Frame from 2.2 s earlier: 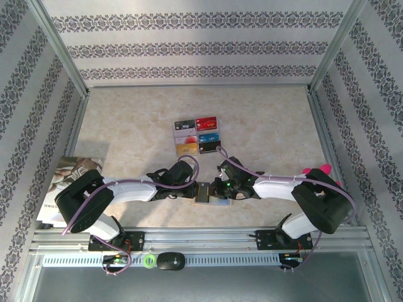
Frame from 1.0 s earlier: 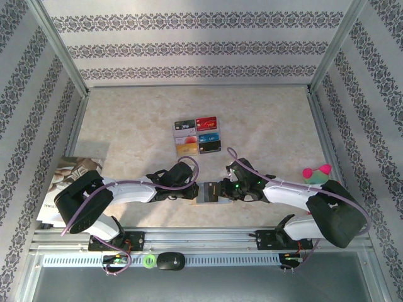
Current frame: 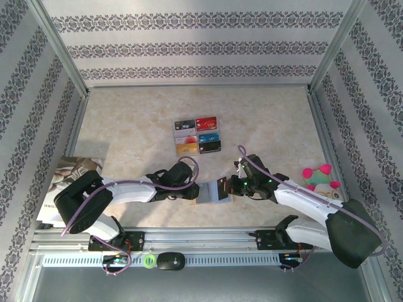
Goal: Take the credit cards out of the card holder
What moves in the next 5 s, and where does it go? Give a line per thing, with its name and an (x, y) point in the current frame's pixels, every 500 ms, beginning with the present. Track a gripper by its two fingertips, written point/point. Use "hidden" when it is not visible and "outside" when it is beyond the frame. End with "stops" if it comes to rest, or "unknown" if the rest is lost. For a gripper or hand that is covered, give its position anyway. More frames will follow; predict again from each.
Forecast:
black credit card: (222, 188) (216, 171) (208, 164) (212, 157) (218, 142) (230, 119) (219, 120) (221, 127) (223, 135) (216, 154) (209, 157)
robot's left gripper: (194, 191)/(197, 192) (191, 180)/(201, 181) (183, 170)/(192, 172) (180, 170)/(189, 172) (172, 169)/(182, 169) (169, 170)/(179, 170) (163, 172)/(174, 171) (160, 173)/(171, 172) stops
robot's right gripper: (225, 188)/(225, 188) (220, 170)/(220, 170) (211, 167)/(211, 166) (216, 159)/(216, 158) (218, 135)/(218, 135) (231, 114)/(231, 114) (220, 119)/(220, 119) (221, 129)/(222, 129) (225, 123)/(225, 123) (209, 157)/(209, 156) (206, 153)/(206, 153)

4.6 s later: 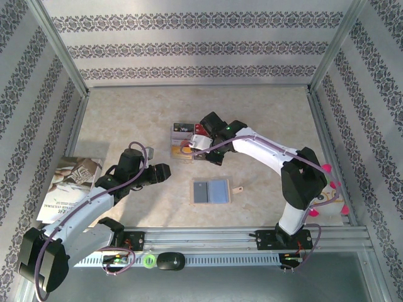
black credit card: (214, 158) (208, 157) (207, 156) (208, 154) (207, 153) (207, 152) hidden hidden hidden hidden hidden
robot's right gripper: (210, 157)/(210, 156) (205, 154)/(205, 154) (204, 152)/(204, 152) (206, 150)/(206, 150) (206, 151)/(206, 150) (204, 147)/(204, 146) (207, 148)/(207, 146) (206, 144)/(207, 139) (195, 147)/(200, 142) (194, 195)/(200, 189) (198, 194)/(199, 193)

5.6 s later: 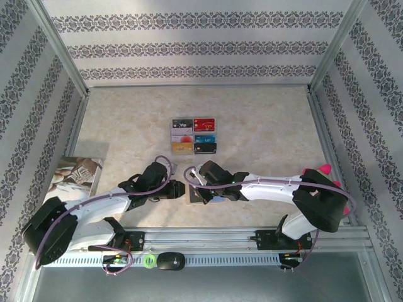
robot's left gripper: (181, 189)/(185, 189) (192, 192)/(192, 192) (193, 192)/(193, 192) (193, 192)/(193, 192) (190, 189)/(193, 189) (189, 192)/(189, 192) stops
robot's right gripper: (197, 191)/(197, 190) (197, 191)/(197, 190) (207, 189)/(208, 188) (218, 183)/(225, 181) (203, 189)/(205, 188) (201, 191)/(204, 191) stops

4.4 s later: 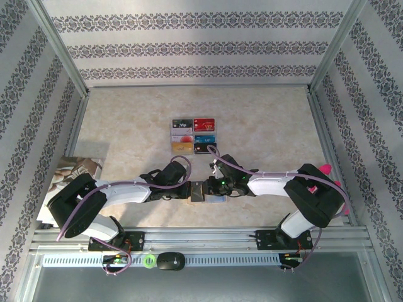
black credit card: (197, 191) (198, 191) (198, 191) (207, 189) (213, 187) (209, 189) (205, 194) (205, 196) (205, 196) (204, 196) (212, 192)
robot's right gripper: (202, 191)/(204, 191) (203, 191)/(206, 191) (204, 191)/(204, 191) (213, 188)/(213, 188) (218, 186)/(218, 186) (213, 188)/(213, 188) (207, 189)/(210, 189) (208, 187)/(213, 187) (208, 194)/(213, 194) (209, 195)/(209, 195) (216, 189)/(216, 189)

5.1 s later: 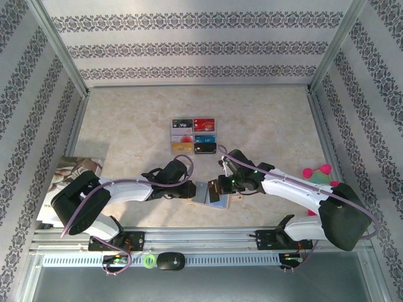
black credit card: (213, 191) (213, 185) (207, 175) (210, 157) (207, 155) (205, 152) (204, 152) (203, 152) hidden hidden hidden
robot's left gripper: (193, 192)/(195, 192) (185, 190)/(194, 190) (171, 178)/(182, 179) (163, 181)/(174, 180) (158, 181)/(169, 179) (156, 180)/(168, 178) stops
robot's right gripper: (217, 189)/(218, 189) (215, 182)/(215, 182) (208, 173)/(208, 173) (205, 150)/(205, 149) (204, 145)/(204, 145) (203, 144)/(203, 144) (203, 145)/(203, 145) (204, 148)/(204, 148) (204, 148)/(203, 147) (200, 140)/(200, 134) (197, 160)/(203, 155)

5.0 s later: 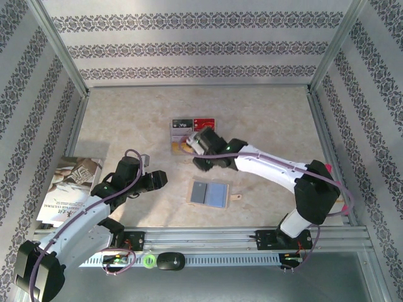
robot's left gripper: (154, 180)/(166, 178) (153, 187)/(165, 184) (155, 186)/(166, 183) (176, 191)/(180, 191) (190, 193)/(191, 193) (192, 197)/(192, 197) stops
robot's right gripper: (197, 161)/(203, 156) (193, 200)/(198, 194) (195, 197)/(195, 197) (195, 195)/(195, 195) (195, 196)/(195, 195) (201, 195)/(201, 195) (217, 195)/(223, 193) (208, 203)/(208, 202) (217, 200)/(220, 200) (199, 195)/(201, 195) (205, 195)/(206, 195)

